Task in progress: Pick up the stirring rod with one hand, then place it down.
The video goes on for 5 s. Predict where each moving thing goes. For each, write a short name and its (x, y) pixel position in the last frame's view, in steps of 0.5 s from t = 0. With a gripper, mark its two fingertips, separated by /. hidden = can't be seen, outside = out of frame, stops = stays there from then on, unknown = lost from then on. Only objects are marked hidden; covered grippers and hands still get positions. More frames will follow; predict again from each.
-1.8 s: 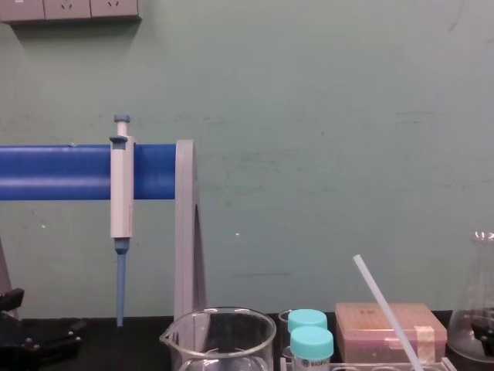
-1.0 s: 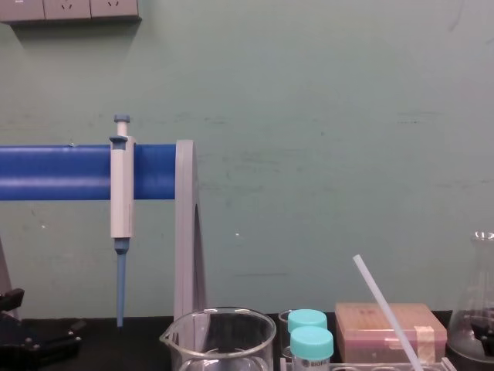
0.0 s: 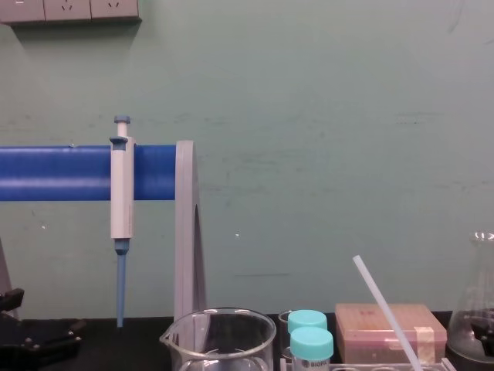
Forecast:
white translucent stirring rod: (408, 347) (408, 347) (408, 347) (408, 347) (408, 347) (408, 347) (408, 347) (408, 347) (408, 336) (412, 317) (423, 277)
right black gripper: (473, 326)/(492, 306) (472, 286)/(492, 270) (420, 240)/(461, 227) (371, 249)/(413, 235) (355, 286)/(394, 267) (350, 316)/(387, 292) (352, 313)/(382, 294) (363, 307)/(374, 298) (367, 291)/(374, 285) (377, 266)/(383, 263) (396, 222)/(402, 219)

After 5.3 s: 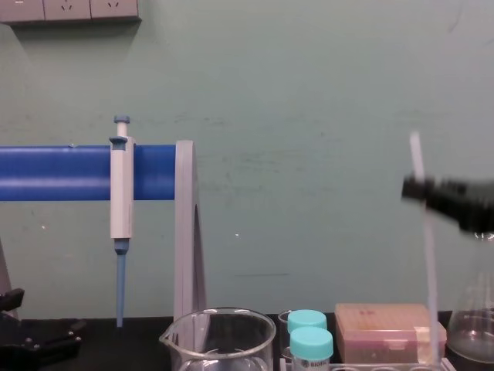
white translucent stirring rod: (428, 246) (417, 122) (416, 123) (415, 124) (416, 126) (418, 128) (418, 128) (417, 130) (419, 145) (427, 178) (439, 226)
right black gripper: (404, 189)/(411, 186) (405, 63)/(412, 62) (403, 65)/(410, 63) (401, 66)/(408, 65) (403, 67)/(410, 66) (404, 68)/(411, 67) (404, 69)/(411, 67) (403, 71)/(410, 69) (404, 84)/(411, 82) (409, 116)/(416, 114) (417, 167)/(424, 165)

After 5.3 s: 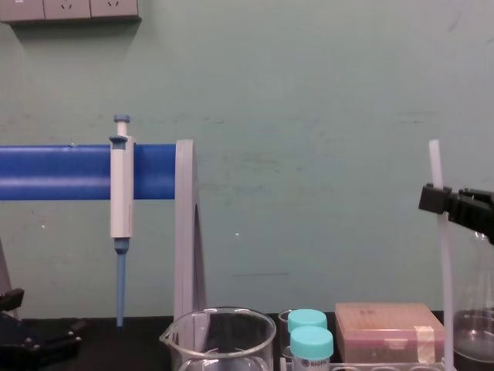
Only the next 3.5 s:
white translucent stirring rod: (446, 254) (441, 277) (431, 285) (425, 304) (422, 332) (421, 332) (413, 340) (409, 346)
right black gripper: (422, 198)/(429, 195) (417, 223)/(424, 220) (410, 229)/(417, 226) (402, 250)/(409, 247) (398, 279)/(404, 275) (394, 280)/(404, 275) (387, 282)/(405, 271) (408, 250)/(446, 238)

